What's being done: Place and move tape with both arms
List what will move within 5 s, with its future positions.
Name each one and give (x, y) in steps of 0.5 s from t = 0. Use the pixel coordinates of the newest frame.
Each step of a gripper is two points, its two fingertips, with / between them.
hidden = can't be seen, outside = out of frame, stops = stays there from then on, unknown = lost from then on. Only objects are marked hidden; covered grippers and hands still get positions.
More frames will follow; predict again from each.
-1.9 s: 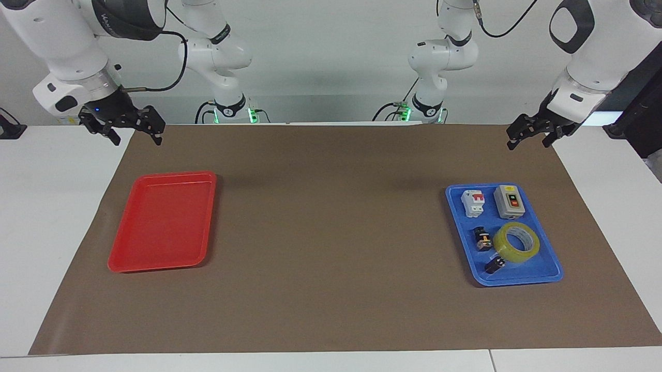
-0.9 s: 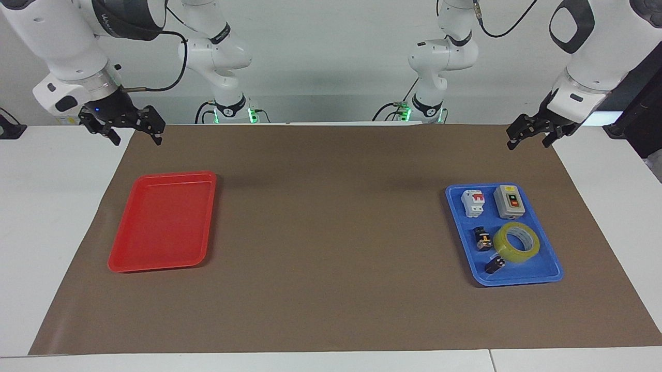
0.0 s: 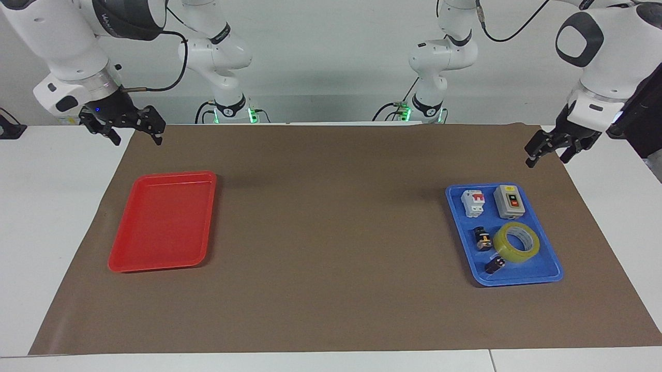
yellow tape roll: (516, 242) (516, 242) (516, 242) (516, 242) (514, 236) (507, 220) (444, 211) (363, 207) (334, 213) stops
robot's left gripper: (534, 164)/(566, 159) (534, 214)/(563, 209) (525, 239)/(553, 236) (517, 242)/(541, 240) (521, 240)/(529, 239) (529, 215)/(535, 215) (452, 217)/(458, 216) (370, 208)/(376, 206) (343, 216)/(349, 214) (340, 217)/(363, 211) (403, 195)/(431, 187)
robot's right gripper: (119, 142)/(158, 142) (119, 142)/(158, 142) (119, 142)/(158, 142) (119, 142)/(158, 142) (120, 142)/(158, 142) (120, 142)/(158, 142) (120, 142)/(158, 142) (120, 142)/(158, 142) (120, 142)/(158, 142) (120, 142)/(158, 142) (133, 142)/(171, 140)

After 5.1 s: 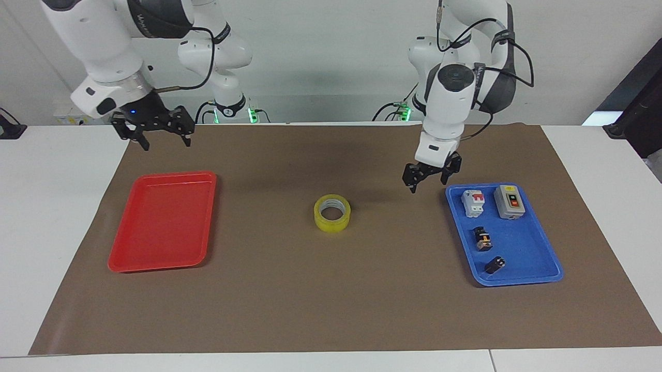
yellow tape roll: (332, 213) (332, 213) (332, 213) (332, 213) (332, 213) (318, 214) (252, 212) (177, 211) (169, 215) stops
robot's left gripper: (414, 192)/(443, 184) (488, 176)/(519, 172) (526, 153)/(559, 150) (518, 147)/(551, 144) (518, 146)/(551, 142) (524, 141)/(558, 138) stops
robot's right gripper: (148, 147)/(186, 144) (268, 184)/(302, 182) (303, 217)/(333, 214) (301, 219)/(327, 217) (308, 218)/(323, 217) (311, 215)/(317, 214) (224, 213)/(231, 212) (146, 219)/(153, 218) (146, 220)/(153, 218) (151, 221)/(158, 220) (130, 214)/(161, 206)

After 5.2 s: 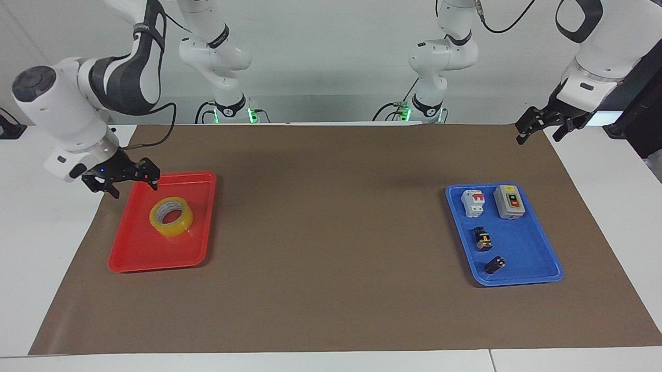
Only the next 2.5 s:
robot's right gripper: (119, 196)/(154, 189) (106, 145)/(146, 142) (120, 134)/(158, 133) (119, 134)/(157, 134) (117, 135)/(156, 134) (115, 138)/(154, 138)

